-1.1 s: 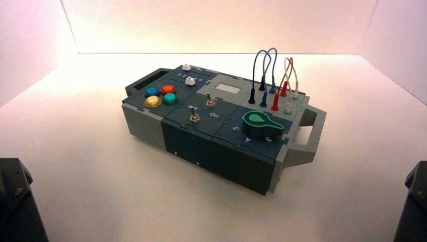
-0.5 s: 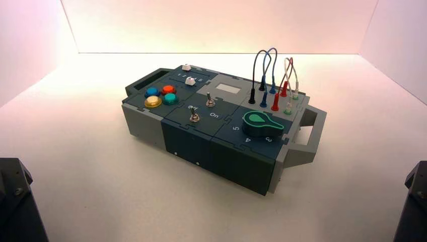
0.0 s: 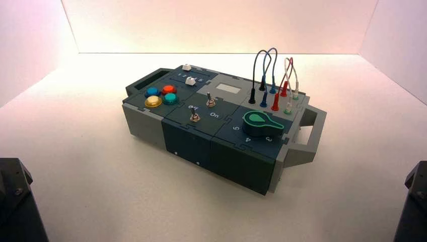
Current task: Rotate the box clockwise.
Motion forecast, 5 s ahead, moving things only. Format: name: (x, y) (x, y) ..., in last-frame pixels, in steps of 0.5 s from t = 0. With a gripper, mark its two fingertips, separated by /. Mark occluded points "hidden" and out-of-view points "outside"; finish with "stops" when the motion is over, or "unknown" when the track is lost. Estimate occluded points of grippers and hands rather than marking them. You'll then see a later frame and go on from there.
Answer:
robot's left gripper: outside (58, 3)/(58, 3) (90, 68)/(90, 68) (107, 101)/(107, 101) (116, 123)/(116, 123) (129, 132)/(129, 132) (133, 132)/(133, 132) (137, 136)/(137, 136) (138, 136)/(138, 136) (137, 131)/(137, 131) (142, 124)/(142, 124)
robot's right gripper: outside outside outside (316, 17)/(317, 17) (303, 26)/(303, 26) (297, 45)/(297, 45) (278, 77)/(278, 77) (279, 90)/(279, 90) (280, 94)/(280, 94) (281, 99)/(281, 99) (283, 100)/(283, 100)

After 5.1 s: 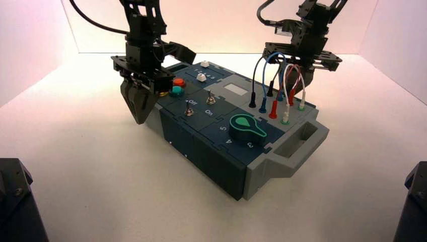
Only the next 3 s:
grey and dark blue control box: (227, 126) (228, 127) (227, 129) (223, 130) (214, 130) (207, 130) (204, 130)
robot's left gripper: (142, 124)/(142, 124) (138, 120)/(138, 120) (144, 110)/(144, 110) (153, 103)/(153, 103) (159, 96)/(159, 96) (150, 77)/(150, 77) (118, 54)/(118, 54)
robot's right gripper: (282, 101)/(282, 101) (285, 109)/(285, 109) (288, 118)/(288, 118) (281, 124)/(281, 124) (272, 128)/(272, 128) (281, 127)/(281, 127) (299, 84)/(299, 84)

